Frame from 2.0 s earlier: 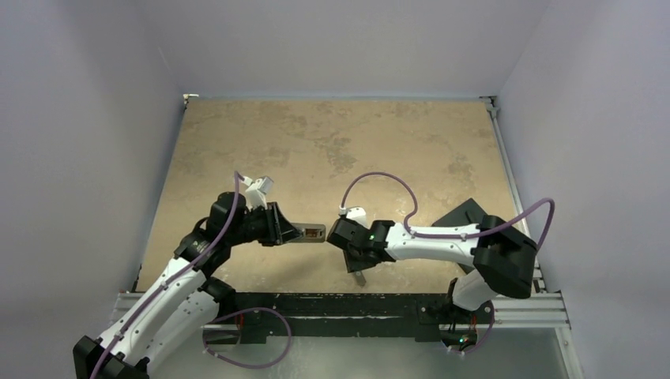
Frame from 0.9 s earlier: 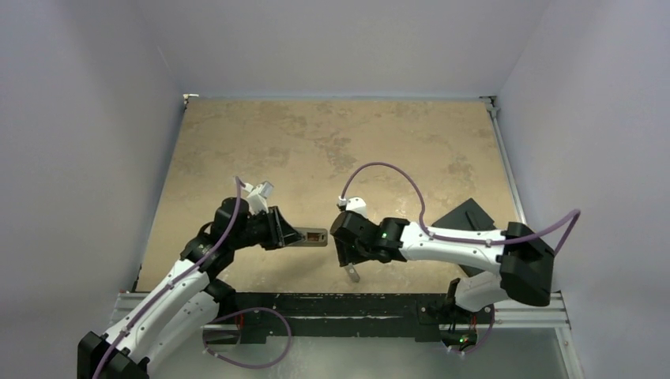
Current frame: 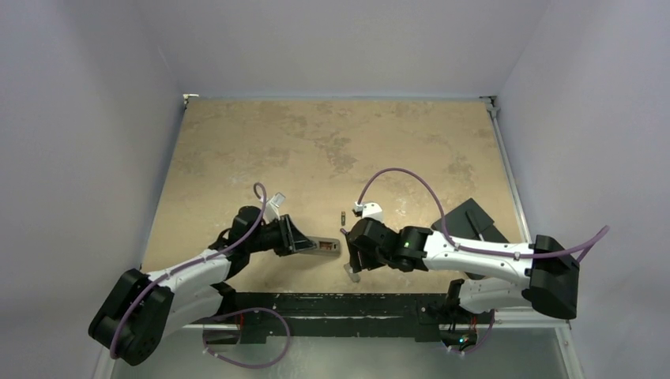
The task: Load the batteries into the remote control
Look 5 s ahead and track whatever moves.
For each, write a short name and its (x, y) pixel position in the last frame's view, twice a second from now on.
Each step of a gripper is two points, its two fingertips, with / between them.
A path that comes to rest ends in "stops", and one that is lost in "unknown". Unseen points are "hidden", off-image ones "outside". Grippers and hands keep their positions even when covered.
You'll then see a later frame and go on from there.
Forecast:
robot's left gripper: (312, 246)/(315, 245) (311, 246)/(316, 245) (306, 244)/(315, 242) (304, 235)/(315, 233) (297, 234)/(310, 232) (292, 236)/(305, 233) (291, 239)/(305, 236) (291, 240)/(305, 237) (293, 241)/(306, 237) (297, 249)/(309, 244) (304, 258)/(314, 251)
robot's right gripper: (351, 263)/(369, 257) (351, 263)/(371, 257) (352, 258)/(372, 252) (349, 247)/(370, 240) (347, 239)/(364, 233) (348, 240)/(359, 235) (348, 239)/(358, 233) (346, 236)/(352, 232) (348, 235)/(348, 235) stops

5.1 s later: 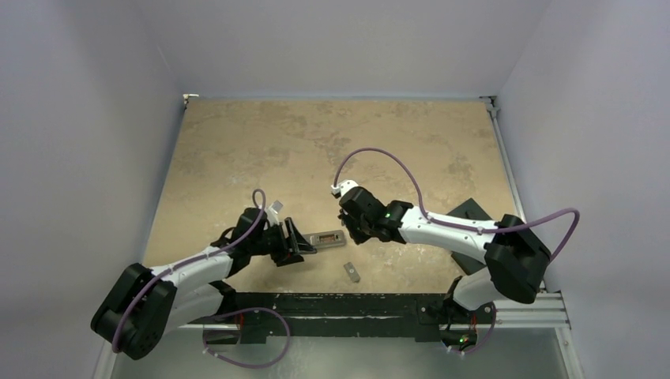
small dark battery: (344, 218) (334, 228) (329, 232) hidden hidden hidden hidden hidden hidden hidden hidden
robot's left gripper: (305, 257)/(315, 251) (308, 252)/(318, 245) (309, 246)/(319, 240) (297, 241)/(310, 237) (288, 240)/(301, 236) stops
robot's right gripper: (353, 233)/(353, 233) (347, 240)/(347, 240) (341, 242)/(341, 242) (334, 245)/(334, 245) (333, 243)/(333, 243) (333, 243)/(333, 243) (331, 244)/(332, 242) (329, 245)/(331, 241) (329, 246)/(332, 240) (326, 247)/(329, 240) (323, 246)/(326, 239)

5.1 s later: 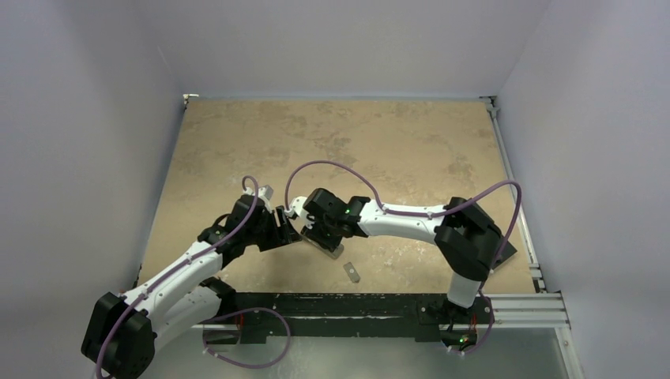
robot's left gripper: (286, 242)/(299, 238) (286, 242)/(300, 238) (286, 242)/(300, 238) (286, 242)/(300, 238) (286, 243)/(300, 239) (286, 243)/(300, 239) (286, 241)/(300, 237) (290, 231)/(303, 229) (299, 226)/(310, 224) (303, 229)/(313, 227) (302, 234)/(311, 233)
robot's right gripper: (323, 246)/(326, 239) (323, 247)/(326, 240) (323, 245)/(325, 242) (324, 245)/(325, 242) (324, 245)/(325, 242) (323, 245)/(325, 241) (324, 243)/(328, 237) (333, 236)/(340, 230) (336, 243)/(343, 238) (334, 248)/(342, 243) (333, 250)/(341, 245)

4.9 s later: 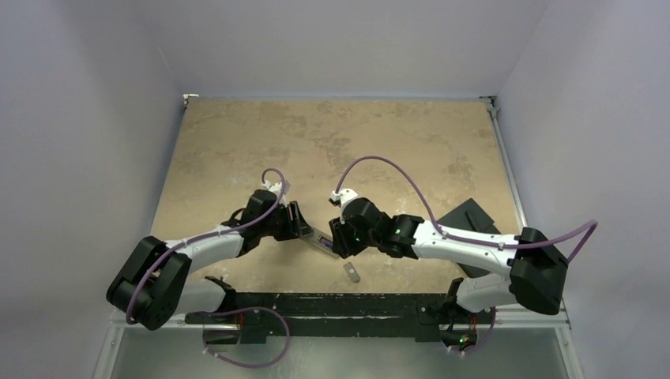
robot's right gripper: (333, 249)/(341, 243) (333, 251)/(341, 247) (333, 248)/(341, 245) (333, 249)/(341, 247) (333, 248)/(340, 246) (331, 246)/(336, 244) (331, 245)/(334, 245) (332, 246)/(333, 246) (332, 246)/(332, 246) (332, 244)/(332, 244) (333, 232)/(333, 232)

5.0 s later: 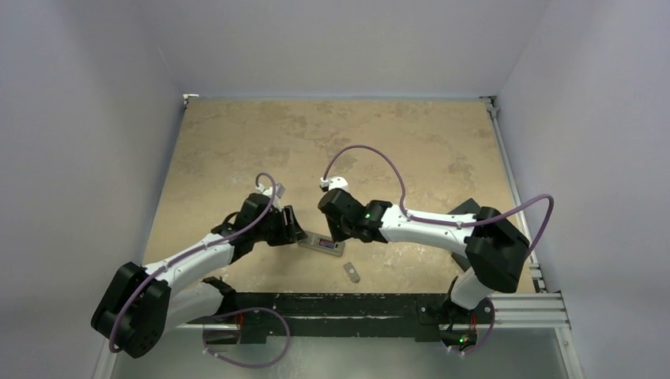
robot's left gripper: (295, 237)/(306, 236) (300, 249)/(310, 246) (303, 248)/(313, 244) (305, 242)/(315, 238) (312, 234)/(322, 230) (316, 233)/(325, 230) (304, 237)/(315, 235) (304, 240)/(314, 240) (305, 244)/(317, 246) (308, 247)/(319, 249) (312, 249)/(319, 250)
robot's right gripper: (333, 231)/(333, 231) (343, 231)/(343, 231) (342, 235)/(342, 235) (338, 241)/(338, 241) (328, 254)/(328, 254) (332, 246)/(334, 245) (339, 244)/(343, 242) stops

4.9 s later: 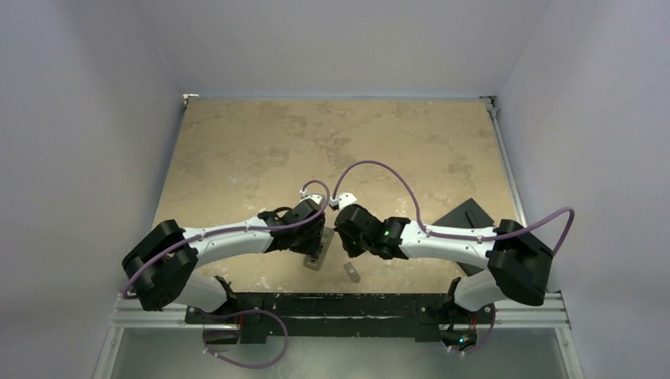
robot's left gripper: (311, 249)/(319, 250) (313, 249)/(319, 250) (313, 249)/(319, 250) (313, 249)/(319, 250) (313, 248)/(318, 250) (308, 247)/(320, 250) (315, 247)/(318, 248) (315, 247)/(318, 248) (311, 245)/(319, 247) (310, 237)/(319, 240) (305, 232)/(314, 234)
robot's right gripper: (344, 246)/(346, 245) (343, 247)/(345, 247) (343, 248)/(345, 247) (344, 250)/(346, 249) (344, 250)/(345, 249) (343, 250)/(345, 249) (343, 249)/(344, 248) (342, 250)/(345, 248) (342, 250)/(346, 248) (345, 245)/(351, 241) (344, 221)/(354, 216)

